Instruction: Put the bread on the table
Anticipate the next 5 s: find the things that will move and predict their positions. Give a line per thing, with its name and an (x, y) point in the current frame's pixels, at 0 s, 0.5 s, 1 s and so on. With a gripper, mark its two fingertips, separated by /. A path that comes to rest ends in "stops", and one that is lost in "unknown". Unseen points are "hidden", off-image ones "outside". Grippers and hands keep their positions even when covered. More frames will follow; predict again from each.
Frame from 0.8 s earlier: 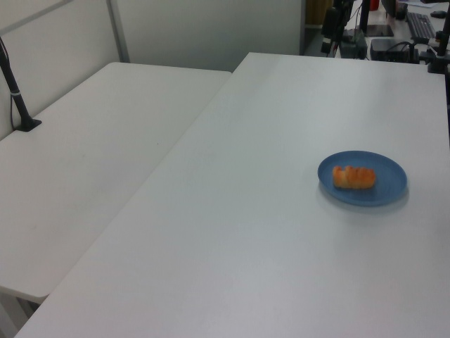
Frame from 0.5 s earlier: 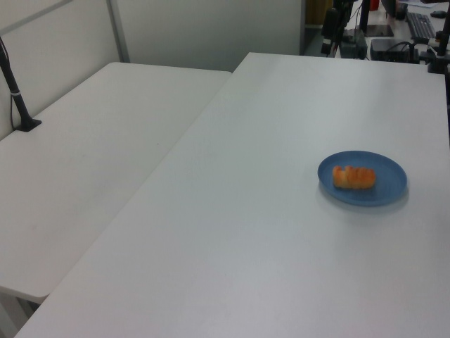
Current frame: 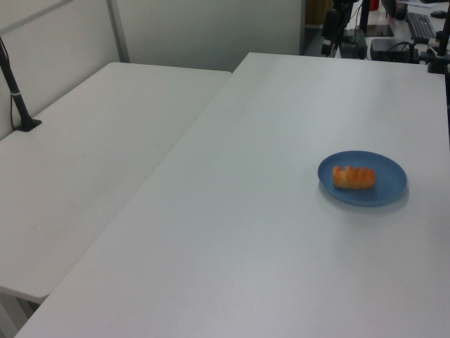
golden bread roll: (354, 177) (354, 177) (354, 177) (354, 177) (354, 177) (354, 177) (354, 177) (357, 173) (361, 153) (362, 134) (373, 159)
gripper: (336, 44)/(326, 55) (338, 56)/(329, 68) (356, 78)/(358, 91) (370, 113)/(376, 127) (370, 147)/(377, 163) (359, 166)/(364, 184) (351, 168)/(355, 185) (354, 175)/(355, 182) (361, 153)/(362, 158) (362, 130)/(363, 136) (369, 156)/(372, 162)

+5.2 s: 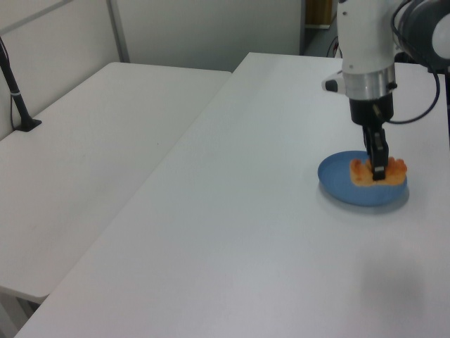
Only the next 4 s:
golden bread roll: (378, 173) (358, 224) (345, 266) (341, 282) stops
gripper: (376, 172)/(378, 179) (358, 223)/(359, 231) (345, 264)/(346, 273) (340, 280)/(341, 291) (339, 263)/(340, 292) (343, 184)/(339, 209) (360, 90)/(345, 107) (359, 61)/(346, 74) (334, 59)/(329, 70)

